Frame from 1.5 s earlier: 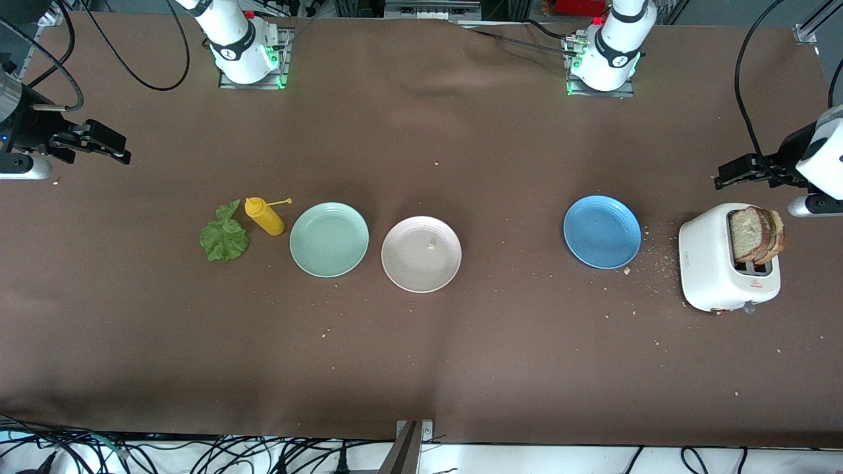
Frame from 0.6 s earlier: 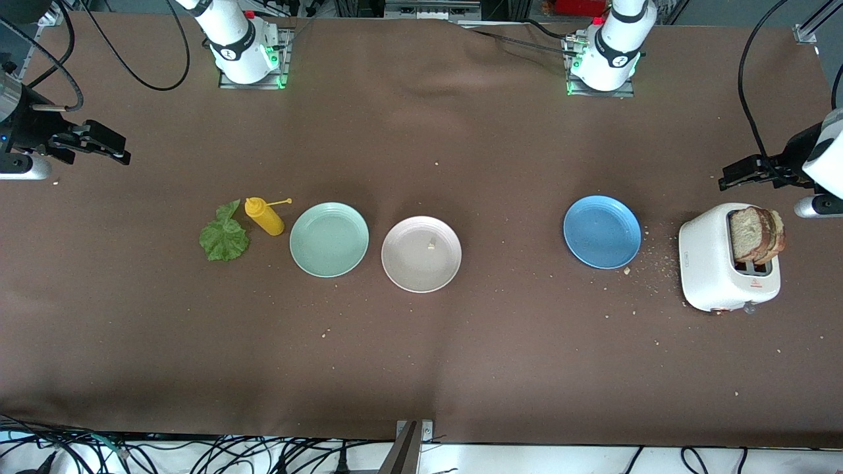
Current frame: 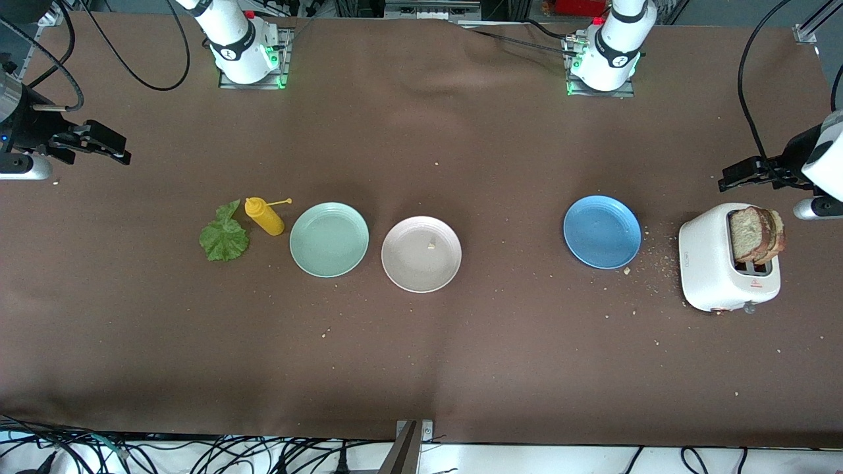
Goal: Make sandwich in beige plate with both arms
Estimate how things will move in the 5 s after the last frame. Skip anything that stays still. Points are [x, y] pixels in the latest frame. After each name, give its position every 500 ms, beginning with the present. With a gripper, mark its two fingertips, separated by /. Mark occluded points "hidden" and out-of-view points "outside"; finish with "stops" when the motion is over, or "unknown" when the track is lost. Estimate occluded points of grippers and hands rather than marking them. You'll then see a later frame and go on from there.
robot's left gripper: [721, 186]/[770, 184] [720, 186]/[770, 184] [720, 187]/[769, 184] [720, 187]/[769, 184] [720, 187]/[769, 184] [720, 187]/[769, 184] [720, 187]/[769, 184] [720, 187]/[769, 184] [723, 187]/[772, 184] [729, 194]/[776, 189] [761, 202]/[804, 197]

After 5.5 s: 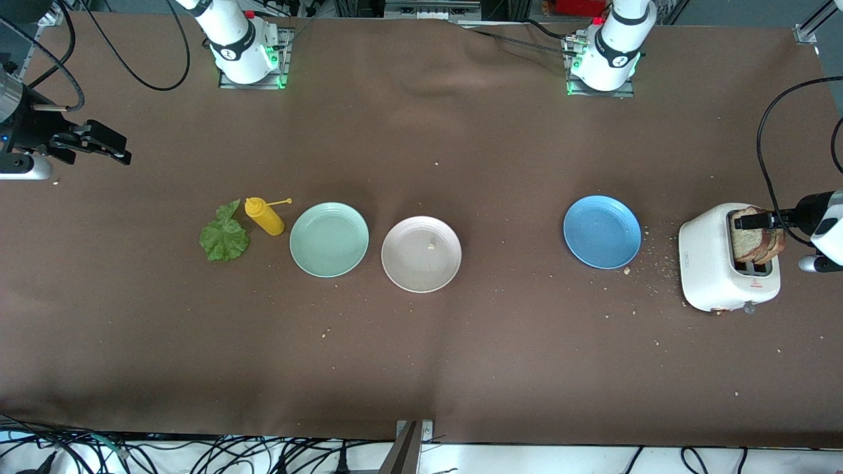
bread slice: [746, 236] [746, 236] [750, 236] [758, 237] [754, 233] [669, 233] [538, 227] [448, 226] [414, 234] [407, 242] [419, 250]
robot's left gripper: [737, 224]/[777, 221] [729, 231]/[766, 228] [733, 231]/[748, 231] [765, 233]/[770, 233] [783, 219]/[787, 220] [690, 225]/[693, 226] [548, 219]/[550, 220] [449, 220]/[452, 221] [419, 229]/[422, 230] [409, 232]/[413, 232] [407, 237]/[432, 239]

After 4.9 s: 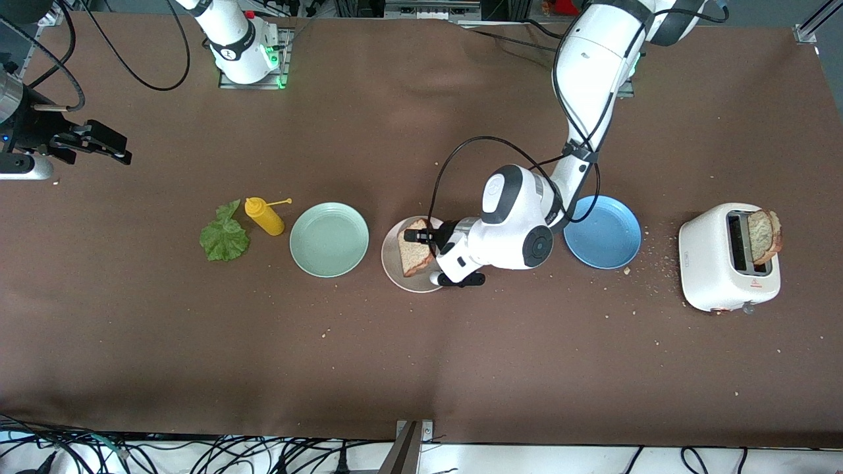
robot's left gripper: [405, 234]/[425, 235] [435, 258]/[466, 257] [508, 284]/[542, 278] [600, 299]/[634, 287] [673, 294]/[705, 277] [711, 286]/[750, 272] [754, 241]/[798, 235] [783, 214]/[835, 207] [770, 221]/[819, 214] [768, 222]/[817, 215] [761, 225]/[809, 219]
robot's right gripper: [76, 159]/[127, 160] [76, 159]/[127, 160] [76, 159]/[127, 160] [95, 160]/[146, 158] [120, 170]/[168, 168] [124, 177]/[171, 175] [130, 188]/[177, 177] [159, 223]/[196, 198] [177, 225]/[196, 191] [209, 236]/[215, 199] [239, 239]/[242, 204]

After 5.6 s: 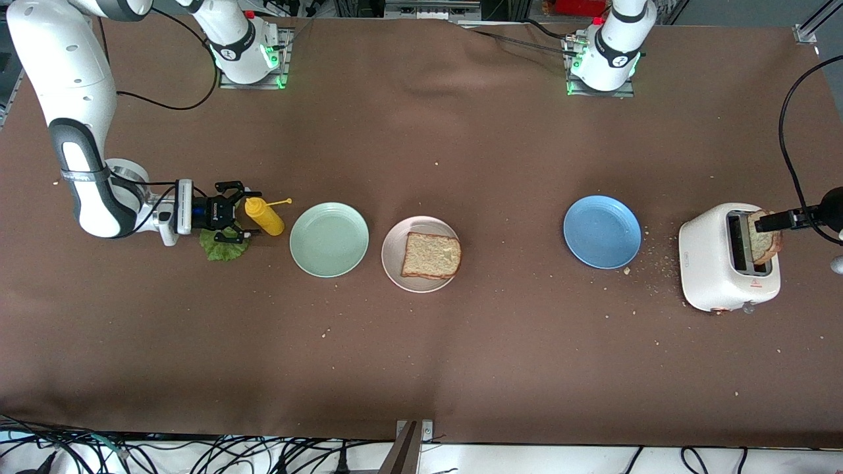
yellow mustard bottle: [265, 216] [264, 218] [246, 234] [278, 253] [312, 251] [338, 239] [353, 232] [351, 228] [341, 236] [310, 248] [292, 246]
robot's right gripper: [261, 230]/[261, 195] [267, 224]/[267, 210] [245, 234]/[245, 228] [275, 258]/[276, 254] [317, 253]/[319, 250] [338, 247]/[340, 244] [357, 238]/[358, 236] [356, 236]/[357, 233] [334, 238]/[336, 234] [310, 254]/[311, 250] [267, 242]/[268, 238]

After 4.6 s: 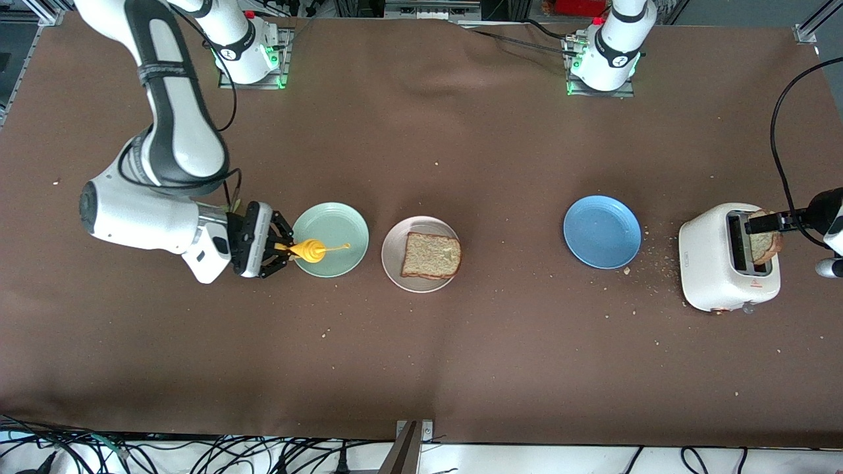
yellow mustard bottle: [304, 250] [289, 245] [275, 239] [261, 235] stops
green lettuce leaf: [224, 234] [224, 234] [224, 234] [224, 234] [224, 234] [224, 234] [224, 234] [223, 234] [215, 239] [201, 247] [219, 246]
robot's right gripper: [303, 254]/[304, 251] [262, 240]/[262, 236] [262, 235]/[261, 232] [264, 239]/[263, 231] [224, 254]/[221, 219] [176, 267]/[186, 233] [183, 259]/[205, 235] [197, 248]/[215, 234] [206, 243]/[207, 243] [186, 248]/[187, 247] [174, 244]/[175, 243]

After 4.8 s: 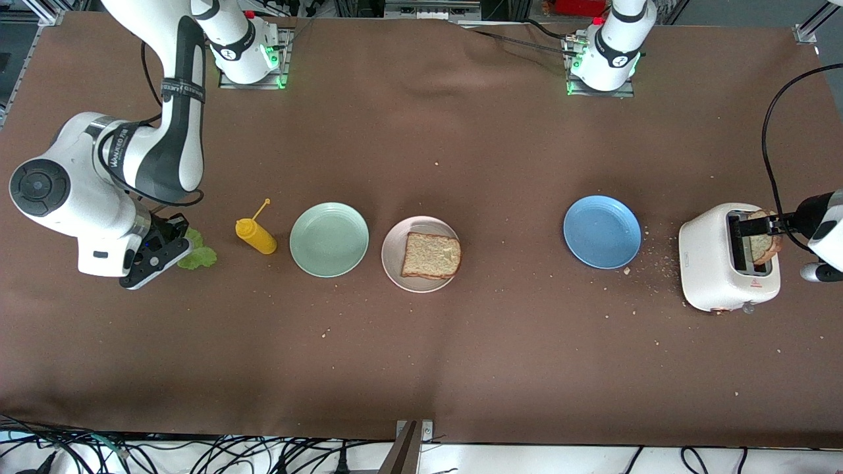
bread slice: [761, 237] [761, 237] [761, 237] [761, 237] [761, 237] [762, 237] [775, 239] [771, 238] [699, 237] [577, 239] [484, 243]
green lettuce leaf: [192, 249] [262, 241] [331, 232] [381, 247] [412, 266] stops
robot's left gripper: [738, 230]/[785, 226] [743, 230]/[790, 225] [761, 224]/[805, 222] [754, 224]/[796, 220] [749, 227]/[789, 223] [751, 226]/[773, 224] [768, 226]/[774, 226] [794, 213]/[801, 213] [709, 216]/[714, 216] [582, 222]/[586, 223] [493, 226]/[497, 227]
robot's right gripper: [173, 248]/[174, 247] [209, 226]/[210, 226] [318, 222]/[319, 222] [399, 242]/[400, 243] [406, 266]/[407, 267] [394, 260]/[412, 270] [339, 243]/[374, 256] [228, 239]/[274, 243] [201, 231]/[248, 232] [170, 222]/[219, 221] [91, 183]/[139, 185]

